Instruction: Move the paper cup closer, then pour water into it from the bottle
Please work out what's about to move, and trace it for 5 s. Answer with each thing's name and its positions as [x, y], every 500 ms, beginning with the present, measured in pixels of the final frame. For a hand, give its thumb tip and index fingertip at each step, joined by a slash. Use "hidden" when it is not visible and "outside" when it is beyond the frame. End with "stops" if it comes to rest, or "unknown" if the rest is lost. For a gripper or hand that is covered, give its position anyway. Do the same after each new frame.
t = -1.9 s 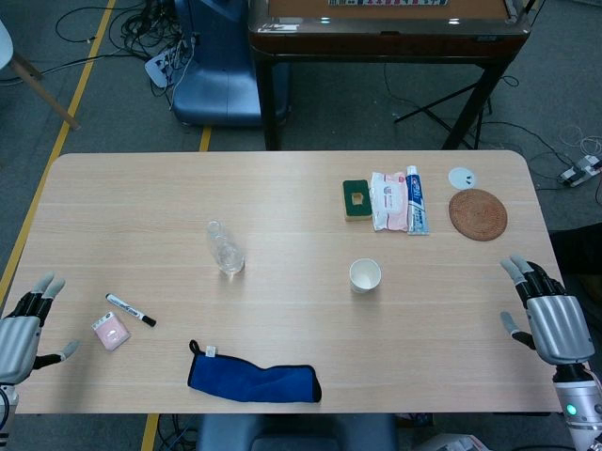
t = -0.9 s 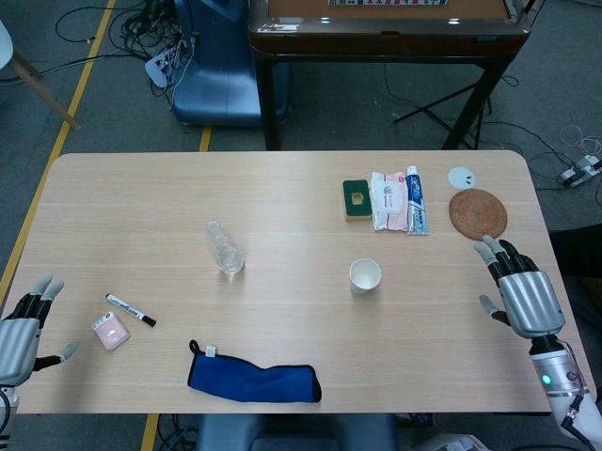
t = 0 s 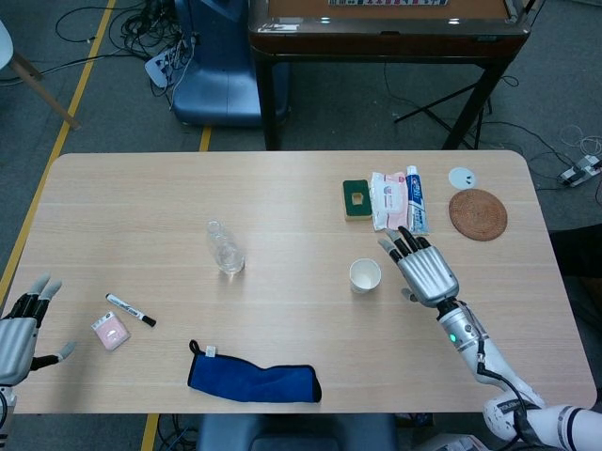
white paper cup: [365, 275] [365, 275] [365, 275] [366, 276] [359, 273] [335, 265] [313, 261] [302, 262] [290, 264] [280, 268] [277, 269]
right robot hand: [403, 289]/[379, 241] [384, 294]/[357, 247] [377, 295]/[349, 256] [372, 294]/[350, 261] [364, 289]/[345, 260] [339, 282]/[318, 253] [317, 277]/[296, 250] [306, 277]/[285, 249] [294, 279]/[274, 250] [285, 282]/[264, 254] [283, 283]/[260, 254]

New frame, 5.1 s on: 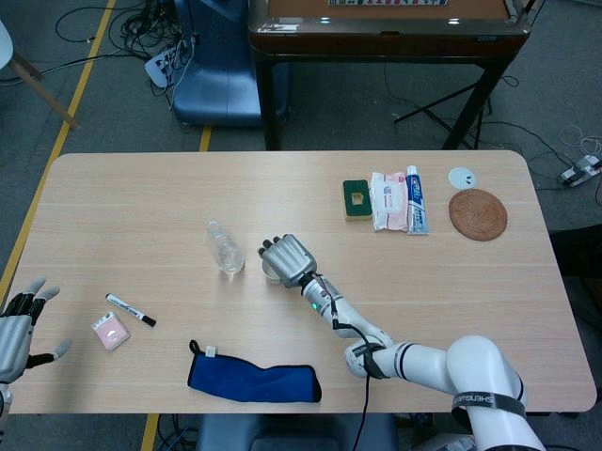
left robot hand: [71, 340]/[59, 288] [71, 340]/[60, 288] [78, 343]/[69, 290] [83, 344]/[77, 292] [86, 343]/[80, 291] [94, 334]/[87, 283] [113, 316]/[104, 262] [140, 296]/[126, 238] [170, 284]/[154, 225] [194, 278]/[178, 221] [211, 274]/[197, 218]
right robot hand: [282, 283]/[260, 254] [285, 283]/[252, 244] [296, 278]/[265, 239] [362, 281]/[336, 236] [419, 295]/[400, 248] [460, 308]/[450, 258] [482, 316]/[479, 265] [491, 320]/[490, 268] [493, 320]/[492, 268] [494, 320]/[495, 268] [497, 319]/[498, 267]

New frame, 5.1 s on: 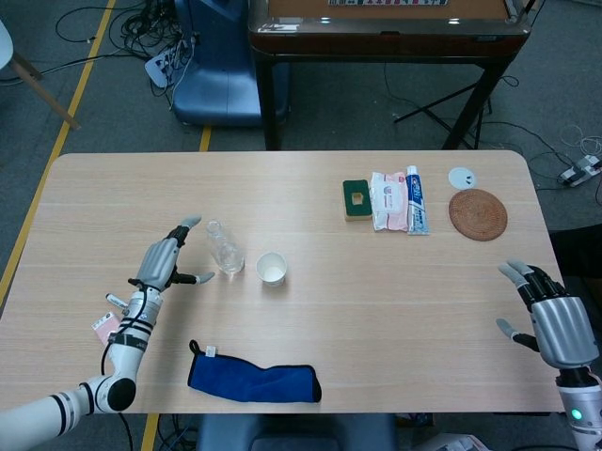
clear plastic water bottle: [226, 250] [226, 250] [226, 250] [226, 250] [228, 251] [232, 252] [230, 253] [225, 255] [216, 255] [205, 257] [201, 262]
left robot hand: [214, 273]/[200, 218] [221, 269]/[208, 217] [229, 267]/[214, 219] [231, 265]/[218, 221] [238, 267]/[229, 226] [243, 268]/[236, 230] [240, 267]/[233, 236] [236, 267]/[227, 240] [228, 267]/[219, 240] [219, 271]/[210, 241] [212, 278]/[206, 246]

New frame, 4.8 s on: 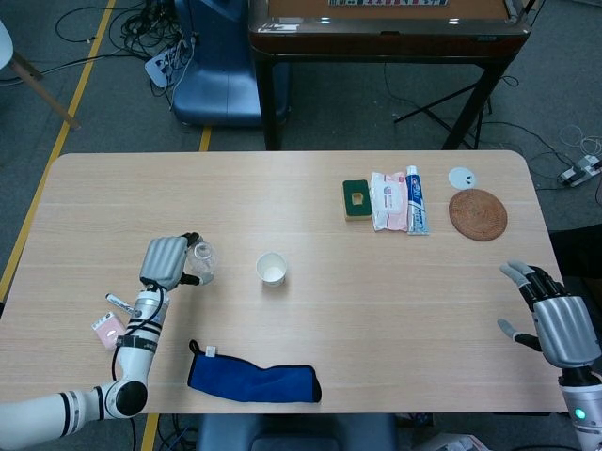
clear plastic water bottle: [200, 261] [202, 263] [210, 261] [214, 260] [217, 259] stops
robot's left hand: [202, 263] [201, 267] [205, 265] [209, 266] [210, 266] stops

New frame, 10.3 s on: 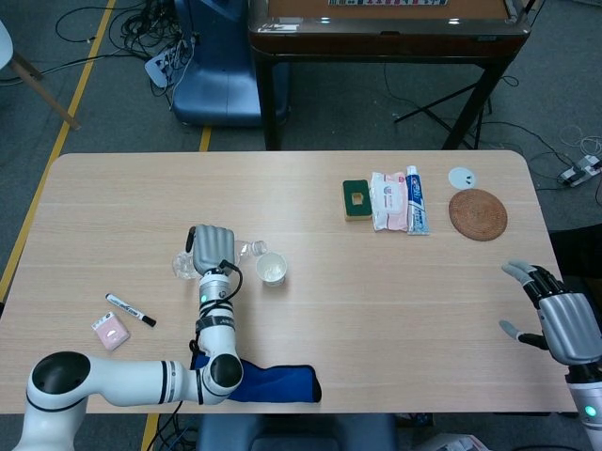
clear plastic water bottle: [216, 258] [205, 244] [195, 239] [186, 241] [178, 247] [176, 251] [175, 258] [175, 261] [173, 263] stops
left robot hand: [211, 273]/[206, 245] [211, 260]/[205, 231] [207, 254]/[196, 225] [201, 254]/[187, 225] [195, 257]/[181, 230] [192, 261]/[177, 235] [191, 266]/[175, 241] [190, 269]/[174, 245] [188, 272]/[173, 247] stops
right robot hand: [500, 321]/[502, 267] [498, 321]/[499, 267] [496, 322]/[496, 268] [495, 322]/[493, 269] [494, 322]/[492, 269] stops

